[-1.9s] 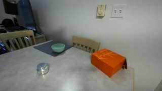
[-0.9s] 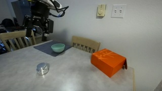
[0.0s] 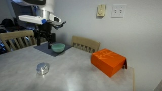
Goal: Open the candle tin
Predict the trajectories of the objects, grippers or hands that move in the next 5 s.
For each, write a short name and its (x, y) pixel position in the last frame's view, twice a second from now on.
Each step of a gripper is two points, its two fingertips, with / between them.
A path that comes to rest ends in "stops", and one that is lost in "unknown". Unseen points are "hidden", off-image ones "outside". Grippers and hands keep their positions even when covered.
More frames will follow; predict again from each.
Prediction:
round silver lid: (42, 66) (42, 66) (42, 66) (42, 66) (42, 66) (42, 66) (42, 66) (42, 66) (42, 66) (41, 66) (40, 61)
gripper: (49, 49)/(39, 46) (49, 51)/(40, 48) (48, 56)/(42, 51) (45, 60)/(40, 55) (45, 60)/(40, 55) (45, 63)/(40, 58) (45, 66)/(41, 60) (44, 70)/(42, 63) (44, 69)/(44, 64) (44, 68)/(43, 64) (42, 64)/(41, 60)

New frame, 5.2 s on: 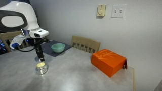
round silver lid: (40, 58) (47, 55) (52, 61) (56, 66) (62, 67) (65, 68) (64, 71) (64, 71) (64, 71) (64, 71) (63, 69)
gripper: (43, 61)/(42, 56) (51, 57)/(49, 52) (55, 64)/(52, 58) (59, 71)/(56, 65) (67, 70)/(64, 64) (68, 72)/(66, 67) (67, 73)/(65, 68) (66, 74)/(65, 68) (66, 74)/(65, 68) (67, 75)/(66, 68) (66, 73)/(65, 66)

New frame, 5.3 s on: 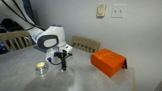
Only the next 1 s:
gripper: (65, 70)/(63, 64) (61, 67)/(60, 60) (53, 64)/(52, 58)

